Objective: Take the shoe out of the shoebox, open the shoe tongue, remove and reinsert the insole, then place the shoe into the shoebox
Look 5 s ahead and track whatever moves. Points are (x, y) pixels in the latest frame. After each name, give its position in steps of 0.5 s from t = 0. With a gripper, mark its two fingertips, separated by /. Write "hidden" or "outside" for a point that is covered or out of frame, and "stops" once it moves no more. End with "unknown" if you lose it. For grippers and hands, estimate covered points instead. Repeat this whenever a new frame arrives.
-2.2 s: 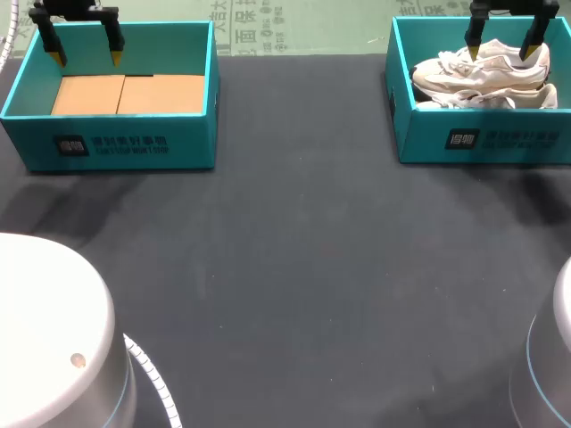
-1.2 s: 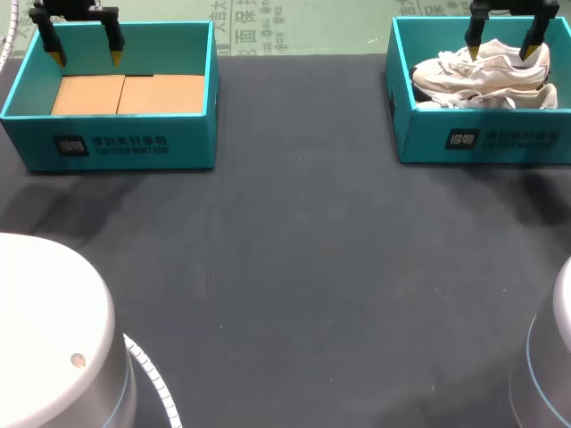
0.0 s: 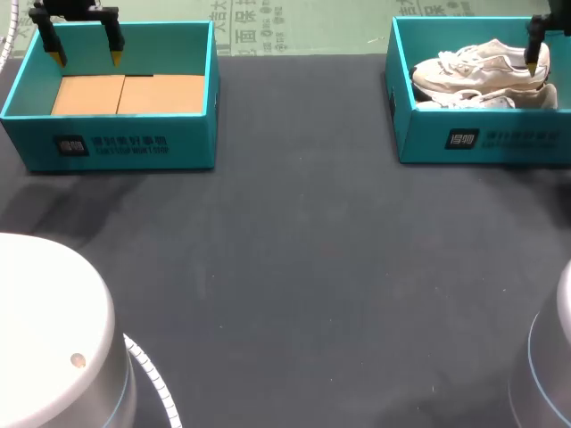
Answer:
white sneaker: (489, 106) (489, 106) (489, 106) (489, 106) (489, 106) (489, 106) (489, 106) (489, 105) (488, 100) (487, 93) (488, 83)
robot's right gripper: (534, 71)/outside (539, 76)/outside (541, 83)/outside (541, 92)/outside (539, 100)/(569, 99) (537, 108)/(567, 106) (533, 113)/(565, 111) (541, 114)/(554, 113) (542, 112)/(554, 111) (548, 104)/(558, 103) (553, 85)/(563, 84)

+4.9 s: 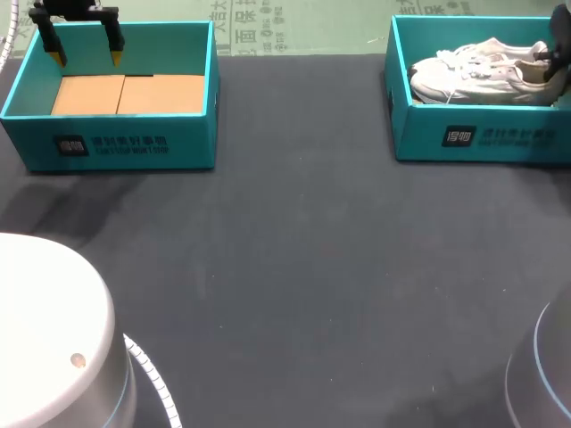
white sneaker: (487, 86) (493, 65) (499, 37) (485, 40) (463, 55) (438, 81) (408, 122) (378, 164) (370, 177) (339, 208) (303, 251)
robot's right gripper: (552, 89)/(561, 88) (563, 61)/outside outside outside (548, 41)/(561, 38) (534, 57)/(547, 55) (522, 79)/(536, 76) (469, 152)/(482, 149) (467, 159)/(480, 157) (430, 202)/(443, 199) (389, 236)/(401, 234)

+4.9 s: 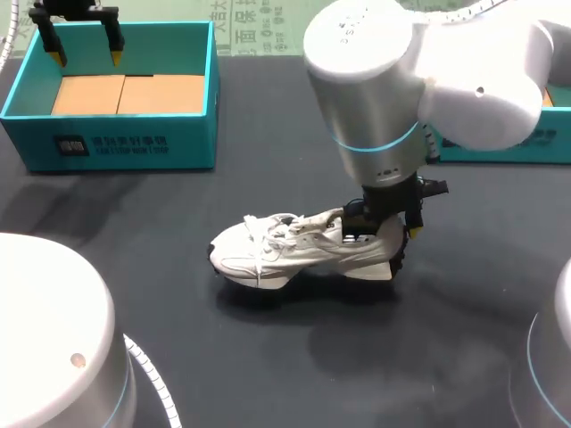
white sneaker: (308, 250) (286, 256) (274, 263) (285, 267) (290, 269) stops
robot's right gripper: (396, 234)/(408, 231) (368, 240)/(379, 237) (357, 250)/(368, 247) (366, 252)/(377, 249) (371, 257)/(381, 255) (353, 251)/(390, 242) (353, 222)/(400, 206) (377, 223)/(410, 198) (406, 235)/(418, 200) (417, 250)/(414, 204) (419, 264)/(415, 217)

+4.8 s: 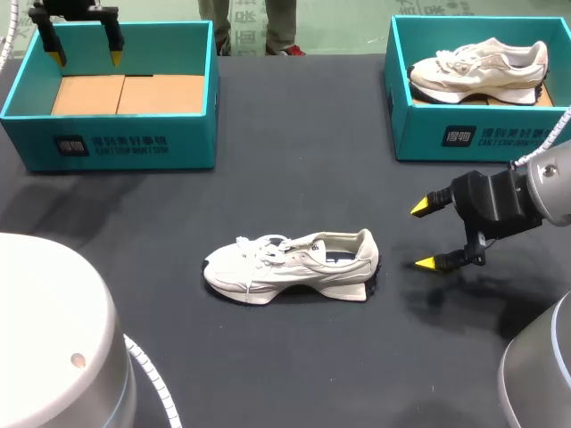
robot's right gripper: (421, 262)/(416, 215) (423, 271)/(419, 226) (414, 279)/(413, 237) (404, 276)/(406, 238) (386, 281)/(389, 243) (371, 282)/(374, 245) (362, 285)/(365, 249) (351, 286)/(353, 249) (343, 287)/(345, 249) (339, 288)/(341, 250) (337, 286)/(338, 249)

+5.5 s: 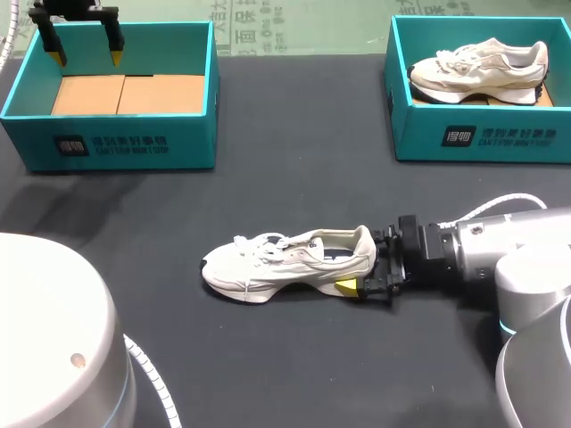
robot's left gripper: (69, 60)/(116, 60) (86, 78)/(137, 75) (100, 100)/(153, 97) (149, 132)/(203, 135) (170, 163)/(224, 167) (214, 189)/(265, 201) (257, 202)/(308, 217) (283, 228)/(333, 241) (280, 238)/(329, 248) (276, 245)/(323, 254) (271, 248)/(316, 259)

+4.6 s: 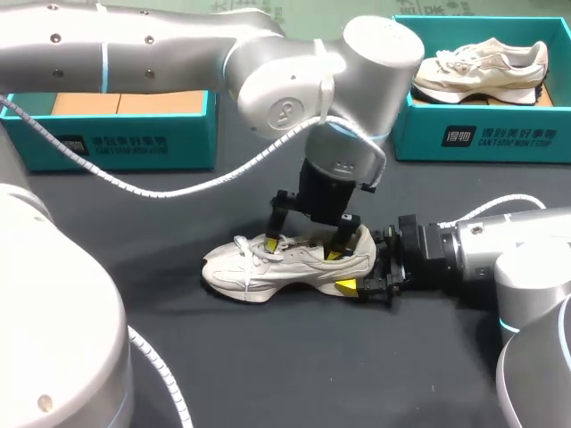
robot's left gripper: (278, 246)/(325, 255) (268, 249)/(312, 260) (262, 247)/(306, 260) (264, 241)/(307, 253) (283, 239)/(304, 245) (297, 240)/(301, 241) (281, 241)/(283, 241) (250, 244)/(252, 244) (231, 252)/(233, 252) (221, 259)/(226, 258) (206, 265)/(225, 264)

